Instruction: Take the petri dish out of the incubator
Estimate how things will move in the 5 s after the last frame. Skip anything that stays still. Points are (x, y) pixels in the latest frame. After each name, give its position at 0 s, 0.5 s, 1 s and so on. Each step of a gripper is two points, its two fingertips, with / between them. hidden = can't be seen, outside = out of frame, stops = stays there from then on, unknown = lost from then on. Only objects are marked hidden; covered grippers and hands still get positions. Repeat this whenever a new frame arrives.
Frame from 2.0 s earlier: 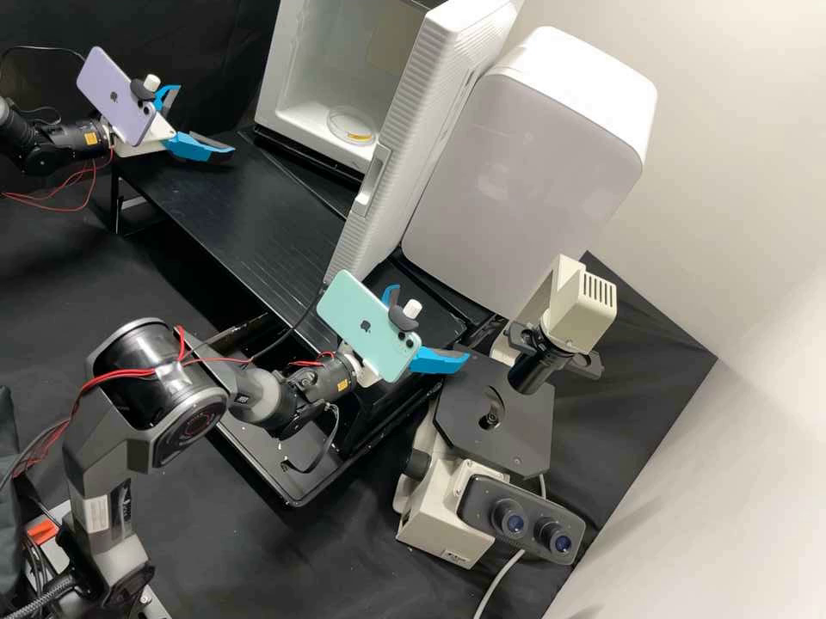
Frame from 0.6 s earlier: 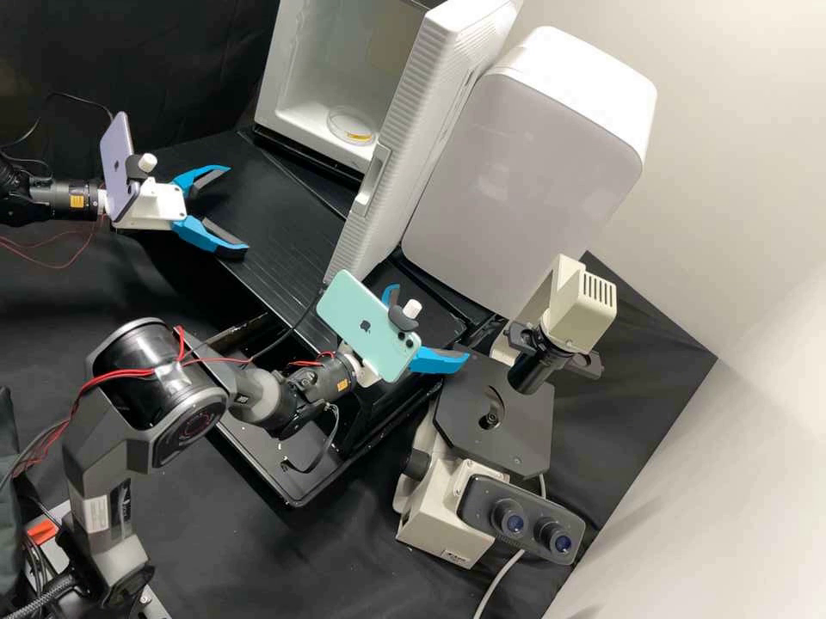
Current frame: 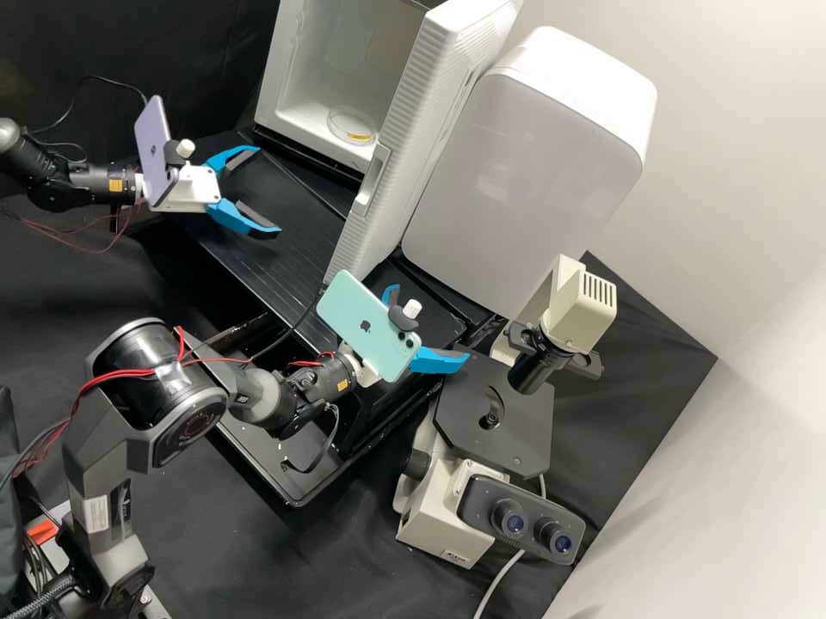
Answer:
left gripper: (261, 148)/(281, 231) (301, 142)/(325, 221) (311, 125)/(347, 194) (312, 127)/(355, 183) (315, 127)/(359, 179) (318, 128)/(364, 174) (289, 92)/(341, 144) (294, 73)/(351, 132) (310, 104)/(360, 157) (324, 125)/(369, 173) (329, 105)/(373, 157)

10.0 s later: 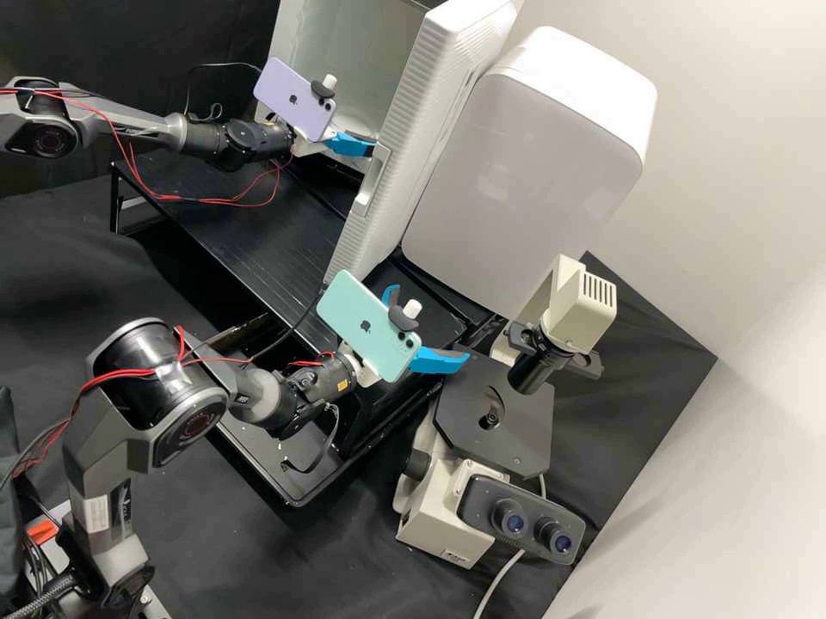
clear petri dish: (351, 125) (352, 125) (352, 124) (346, 123) (315, 139) (281, 204) (246, 213) (238, 217) (243, 217) (249, 217) (252, 217)
left gripper: (339, 101)/(378, 146) (346, 104)/(378, 141) (347, 104)/(377, 138) (337, 102)/(373, 134) (303, 113)/(342, 160) (277, 177)/(303, 226) (243, 186)/(266, 235) (235, 189)/(256, 239) (240, 189)/(261, 239) (247, 189)/(268, 238) (243, 181)/(268, 239)

